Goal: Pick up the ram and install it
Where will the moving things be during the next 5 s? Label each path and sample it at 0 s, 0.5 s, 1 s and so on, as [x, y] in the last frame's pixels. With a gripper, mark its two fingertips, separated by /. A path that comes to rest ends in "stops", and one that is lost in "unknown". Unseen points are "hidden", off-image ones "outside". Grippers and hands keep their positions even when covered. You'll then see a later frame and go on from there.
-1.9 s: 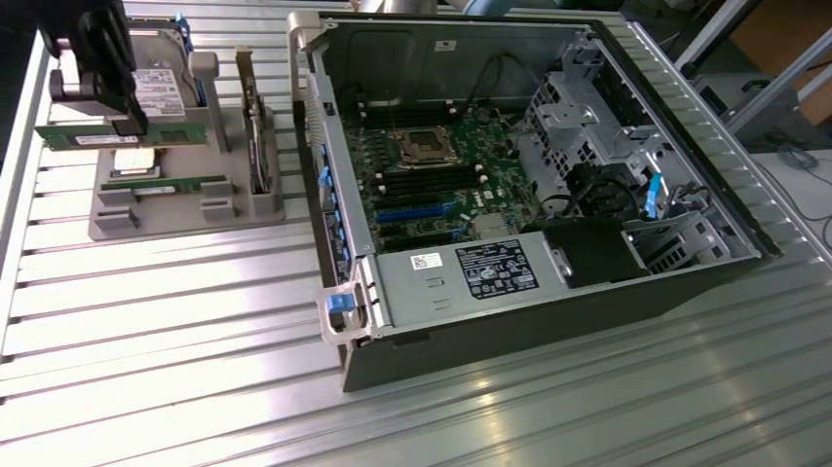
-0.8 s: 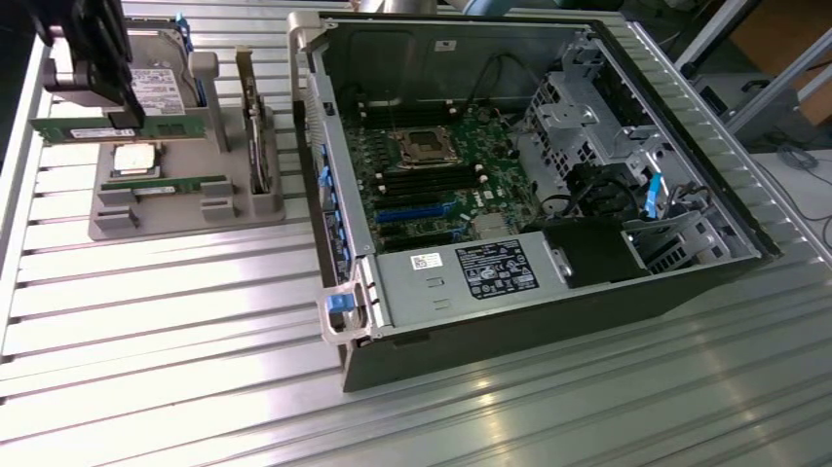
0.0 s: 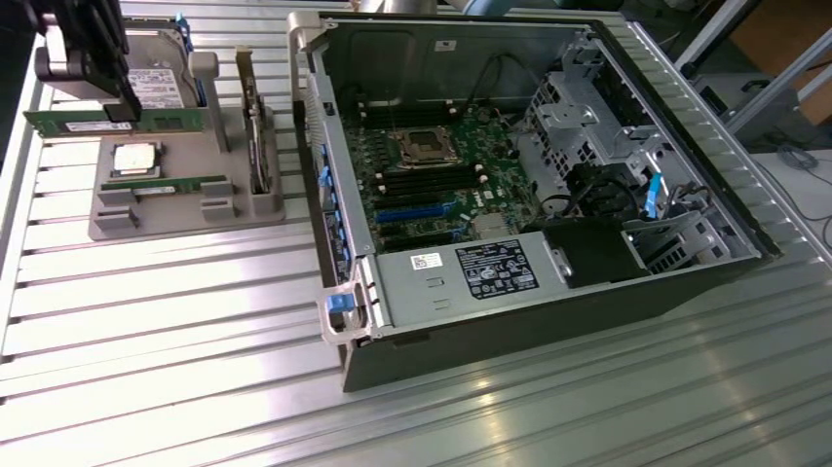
green RAM stick: [117, 122] [115, 119] [113, 116] [112, 113] [109, 110] [107, 106] [104, 102] [102, 99] [100, 94] [98, 90] [95, 86]
black robot gripper: [123, 119]/[125, 113] [122, 116]/[123, 110] [121, 113]/[122, 106] [119, 110]/[120, 103] [118, 106]/[119, 100] [115, 102]/[117, 96] [113, 98]/[115, 92] [111, 95]/[113, 89] [110, 91]/[111, 85] [107, 87]/[108, 80] [105, 82]/[106, 75]

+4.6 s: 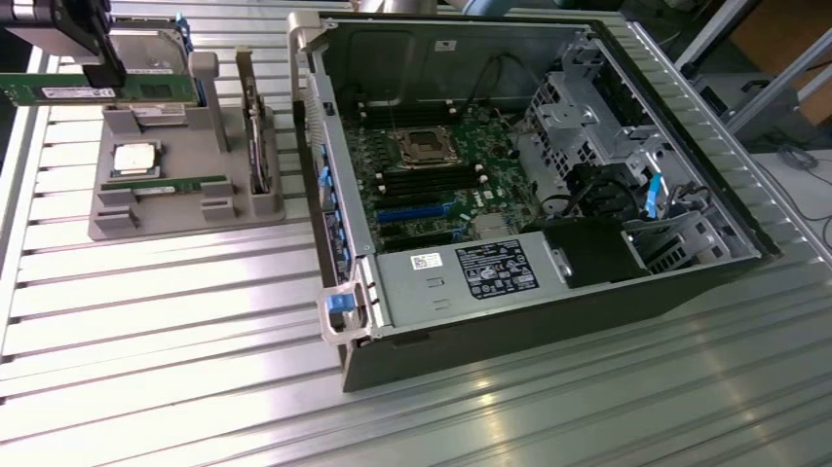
green RAM stick: [98, 90] [95, 85] [92, 81] [90, 77] [87, 73] [85, 69] [86, 67] [92, 66] [111, 66] [124, 66] [132, 66]
black robot gripper: [107, 86]/[108, 79] [104, 81]/[106, 75] [102, 77]/[103, 70] [100, 72]/[101, 66] [98, 67]/[99, 61] [96, 64]/[97, 57] [97, 62]/[98, 55] [104, 61]/[105, 54] [122, 61]/[123, 54] [134, 61]/[135, 54] [142, 61]/[143, 54]

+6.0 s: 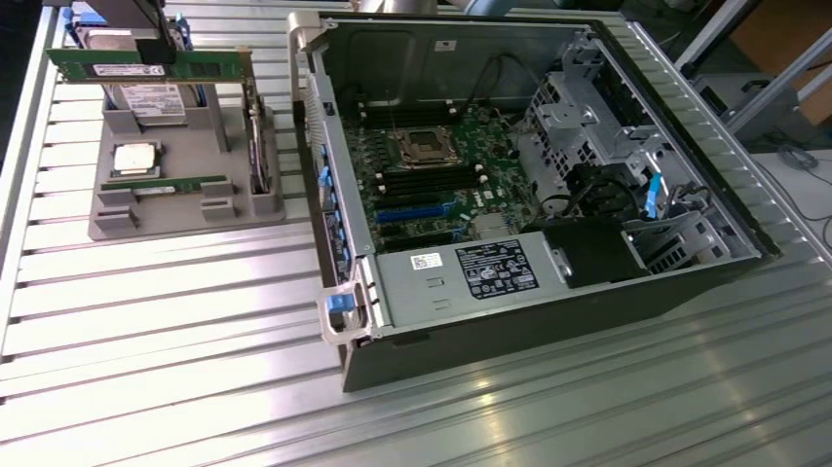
green RAM stick: [150, 66] [159, 66] [169, 66] [179, 66] [190, 66] [201, 66] [214, 66] [224, 66] [234, 66] [245, 65] [255, 65]
black robot gripper: [159, 61]/[160, 54] [169, 61]/[170, 54] [180, 61]/[180, 54] [190, 61]/[190, 54] [201, 61]/[201, 54] [213, 61]/[213, 54] [226, 61]/[226, 54] [236, 61]/[236, 54] [246, 61]/[246, 54] [256, 61]/[256, 54] [266, 61]/[266, 54]

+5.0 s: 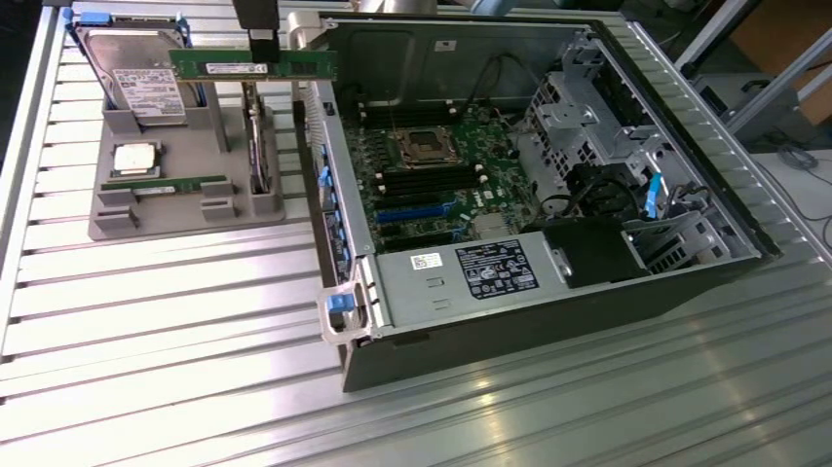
green RAM stick: [255, 65] [264, 65] [277, 65] [290, 65] [295, 65] [302, 64] [310, 64] [319, 64] [329, 64] [338, 64] [346, 64]
black robot gripper: [266, 61]/[266, 54] [276, 61]/[276, 54] [288, 61]/[288, 54] [302, 61]/[302, 54] [308, 61]/[308, 54] [315, 61]/[315, 54] [322, 60]/[322, 53] [331, 60]/[331, 53] [342, 60]/[342, 53] [351, 60]/[351, 53] [360, 60]/[360, 53]

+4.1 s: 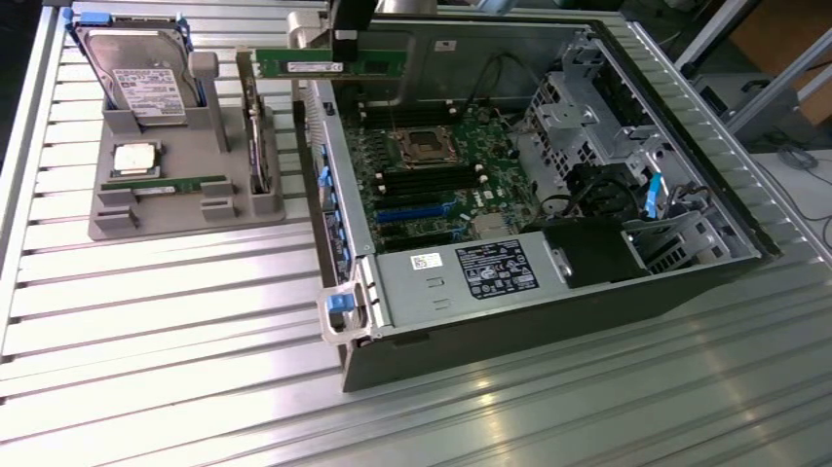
green RAM stick: [331, 64] [340, 64] [348, 64] [356, 64] [364, 63] [372, 62] [380, 62] [387, 62] [393, 62] [399, 62] [408, 62]
black robot gripper: [345, 60]/[345, 53] [353, 60]/[353, 53] [362, 60]/[362, 53] [370, 60]/[370, 53] [378, 60]/[378, 53] [386, 60]/[386, 53] [394, 60]/[394, 53] [401, 60]/[401, 53] [408, 60]/[408, 53] [413, 60]/[413, 53] [423, 60]/[423, 53]

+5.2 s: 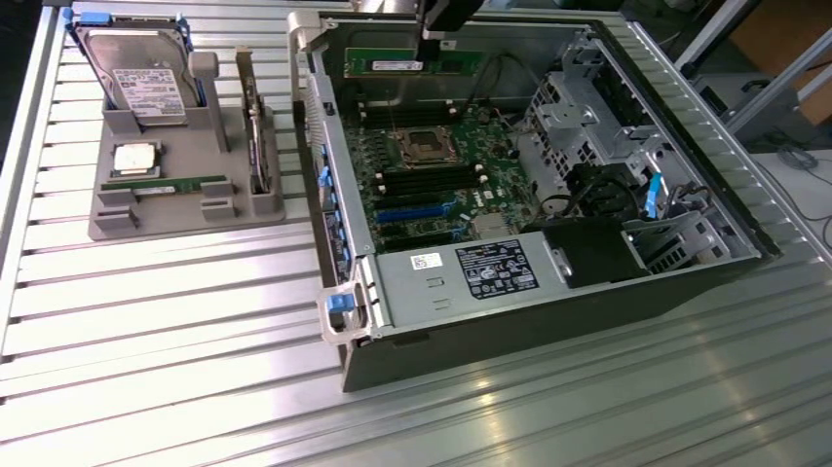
green RAM stick: [412, 62] [422, 62] [431, 62] [439, 62] [447, 62] [455, 62] [462, 62] [469, 62] [478, 62] [486, 62] [490, 61]
black robot gripper: [426, 60]/[426, 53] [437, 60]/[436, 53] [447, 60]/[445, 53] [455, 60]/[453, 53] [463, 60]/[462, 53] [471, 60]/[469, 53] [478, 60]/[476, 53] [485, 60]/[483, 53] [494, 60]/[492, 53] [502, 59]/[501, 53] [507, 59]/[506, 52]

